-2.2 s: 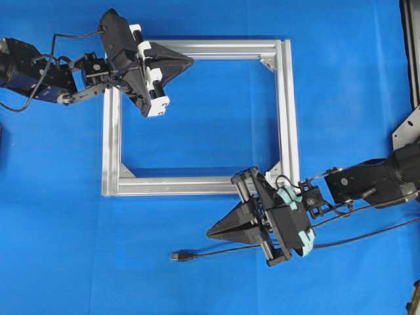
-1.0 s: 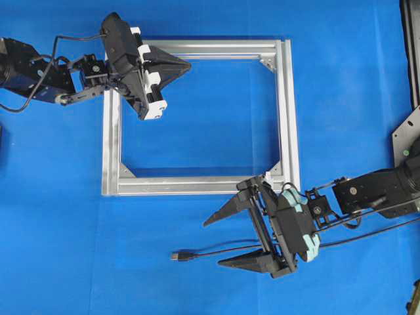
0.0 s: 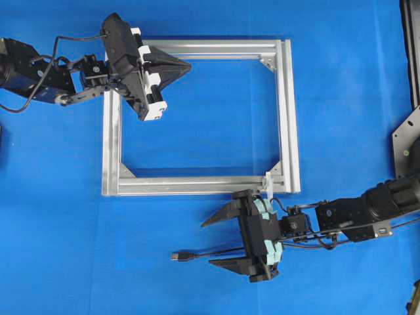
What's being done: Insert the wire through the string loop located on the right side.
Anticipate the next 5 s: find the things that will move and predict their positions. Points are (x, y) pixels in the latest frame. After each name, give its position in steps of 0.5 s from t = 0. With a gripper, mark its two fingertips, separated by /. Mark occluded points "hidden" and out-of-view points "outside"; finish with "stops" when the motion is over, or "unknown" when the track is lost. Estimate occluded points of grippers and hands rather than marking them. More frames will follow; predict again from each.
black wire with USB plug: (295, 247) (295, 242) (296, 243) (297, 245) (297, 245) (297, 245) (299, 243) (305, 239) (312, 235) (339, 215) (349, 206)
robot's right gripper: (208, 264)/(203, 226) (208, 250)/(207, 248) (207, 251)/(207, 250) (213, 258)/(213, 256) (213, 256)/(213, 255) (213, 256)/(213, 255) (213, 256)/(213, 255) (214, 256)/(214, 254) (246, 243)/(245, 241) (305, 215)/(304, 214) (321, 208)/(321, 207)

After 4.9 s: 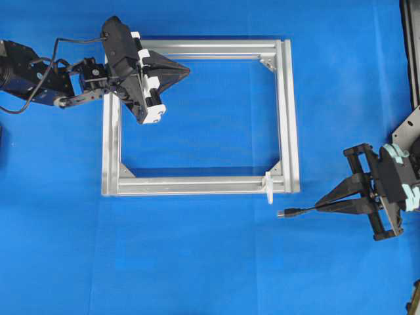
black wire with USB plug: (349, 207) (349, 203) (348, 193) (347, 183) (346, 183) (346, 183) (342, 185) (336, 188) (332, 189) stops
robot's left gripper: (186, 75)/(187, 78) (187, 76)/(188, 79) (187, 77)/(188, 79) (187, 77)/(188, 80) (187, 77)/(188, 80) (187, 77)/(188, 80) (187, 77)/(188, 80) (187, 77)/(188, 80) (187, 78)/(188, 81) (193, 114)/(193, 117) (184, 190)/(184, 193)
robot's right gripper: (320, 209)/(320, 207) (321, 205)/(320, 204) (314, 184)/(314, 182) (314, 184)/(314, 182) (314, 183)/(314, 182) (314, 183)/(314, 182) (310, 185)/(310, 183) (283, 190)/(282, 188) (278, 189)/(278, 187) stops

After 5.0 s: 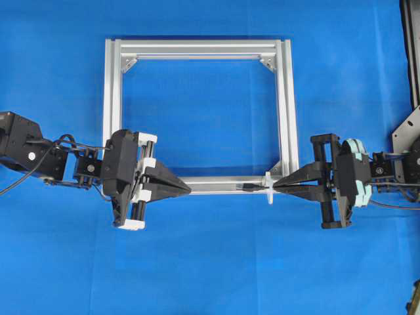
robot's left gripper: (184, 190)/(184, 193) (210, 191)/(210, 194) (256, 193)/(256, 196) (257, 177)/(254, 205) (254, 169)/(251, 214) (250, 170)/(247, 213) (250, 170)/(247, 213) (248, 182)/(247, 195) (249, 184)/(249, 193) stops
robot's right gripper: (277, 189)/(277, 187) (277, 189)/(277, 187) (277, 189)/(277, 187) (277, 189)/(277, 187) (277, 189)/(277, 187) (278, 189)/(277, 187) (278, 189)/(277, 187) (278, 189)/(277, 188) (278, 189)/(278, 188) (280, 205)/(277, 173) (281, 212)/(277, 167)

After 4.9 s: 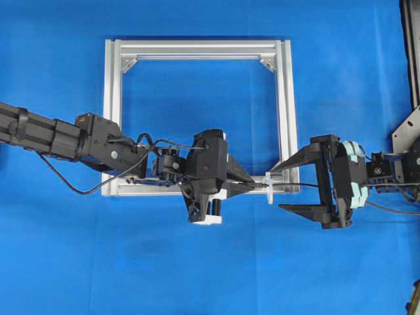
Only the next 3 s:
black wire with USB plug: (329, 190) (314, 200) (282, 198) (257, 196) (262, 194) (267, 192) (270, 191)
robot's left gripper: (250, 185)/(250, 192) (215, 190)/(214, 197) (139, 176)/(138, 183) (97, 170)/(96, 177) (94, 171)/(93, 179) (100, 156)/(92, 196) (108, 157)/(99, 199)

